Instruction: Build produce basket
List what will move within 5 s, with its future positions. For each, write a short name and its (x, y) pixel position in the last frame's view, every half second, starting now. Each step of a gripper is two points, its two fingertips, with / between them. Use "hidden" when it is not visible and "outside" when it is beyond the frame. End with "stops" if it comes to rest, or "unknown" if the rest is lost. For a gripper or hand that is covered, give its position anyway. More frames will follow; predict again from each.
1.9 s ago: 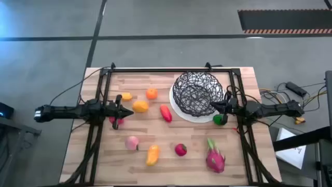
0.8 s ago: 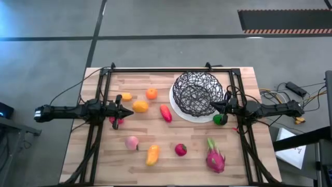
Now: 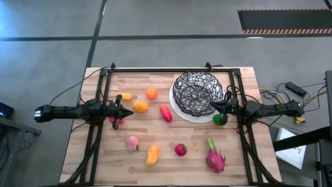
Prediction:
pink dragon fruit: (215, 158) (215, 158) (215, 158) (215, 158) (215, 158) (215, 158) (215, 158) (215, 158) (216, 158) (216, 158) (210, 150)
robot's right gripper: (209, 104)/(209, 104) (209, 104)/(209, 104) (209, 104)/(209, 104) (210, 103)/(210, 103) (207, 114)/(207, 114) (201, 141)/(205, 137) (205, 149)/(211, 142) (210, 146)/(215, 141) (206, 150)/(212, 145) (208, 148)/(210, 146) (196, 142)/(196, 142)

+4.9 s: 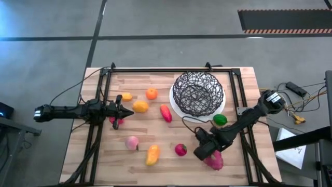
pink dragon fruit: (213, 157) (197, 120) (190, 92) (195, 83) (194, 83) stops
robot's right gripper: (200, 145)/(200, 145) (192, 104)/(192, 104) (192, 71)/(192, 71) (191, 70)/(192, 70) (192, 73)/(196, 70) (196, 77)/(201, 73) (197, 110)/(201, 106) (212, 136)/(214, 132) (220, 129)/(224, 121) (216, 125)/(219, 113) (216, 126)/(219, 118)

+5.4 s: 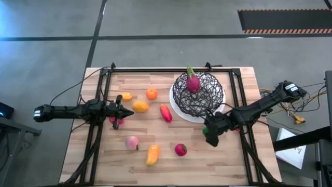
green lime: (208, 131) (199, 94) (202, 92) (204, 91) stops
round crimson fruit: (181, 150) (181, 150) (181, 150) (181, 150) (181, 150) (179, 148) (174, 141) (171, 136) (171, 139) (169, 137) (171, 130)
robot's right gripper: (205, 137)/(208, 129) (195, 96)/(201, 91) (201, 92)/(209, 88) (202, 87)/(212, 83) (188, 104)/(195, 95) (184, 153)/(186, 142) (183, 152)/(184, 144) (177, 146)/(180, 138) (168, 145)/(174, 134) (165, 143)/(167, 130) (165, 139)/(166, 130)

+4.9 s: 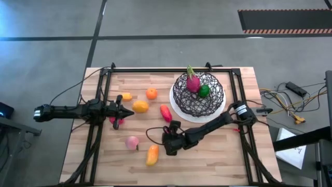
round crimson fruit: (169, 135) (178, 112) (187, 95) (186, 96) stops
long yellow-orange mango: (153, 155) (153, 155) (153, 155) (153, 155) (153, 155) (153, 155) (153, 155) (153, 155) (172, 132) (191, 108) (199, 100)
robot's right gripper: (164, 140)/(166, 130) (173, 112)/(179, 104) (181, 93)/(188, 88) (178, 95)/(187, 89) (176, 94)/(185, 85) (163, 135)/(167, 121) (155, 166)/(150, 152) (154, 159)/(148, 148) (159, 153)/(156, 145) (182, 116)/(186, 107) (200, 102)/(207, 97)

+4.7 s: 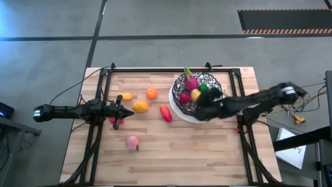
long red mango: (165, 113) (165, 113) (165, 113) (165, 113) (165, 113) (165, 113) hidden hidden (181, 110) (190, 110) (195, 110)
robot's right gripper: (195, 102)/(201, 95) (201, 102)/(208, 97) (197, 106)/(205, 99) (193, 99)/(202, 92) (167, 118)/(173, 107) (158, 117)/(164, 107) (162, 118)/(165, 111) (160, 129)/(162, 121) (183, 98)/(187, 91) (186, 104)/(190, 98) (185, 110)/(189, 101)

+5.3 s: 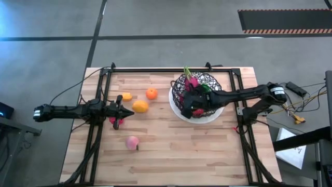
robot's left gripper: (134, 114)/(134, 114) (134, 114)/(134, 114) (134, 114)/(134, 114) (131, 112)/(131, 112) (136, 124)/(135, 128) (134, 139)/(129, 148) (138, 140)/(132, 150) (130, 134)/(124, 144) (121, 128)/(116, 139) (113, 124)/(113, 136) (113, 126)/(113, 138)
robot's right gripper: (182, 104)/(188, 94) (176, 139)/(180, 129) (168, 163)/(171, 153) (164, 163)/(166, 154) stops

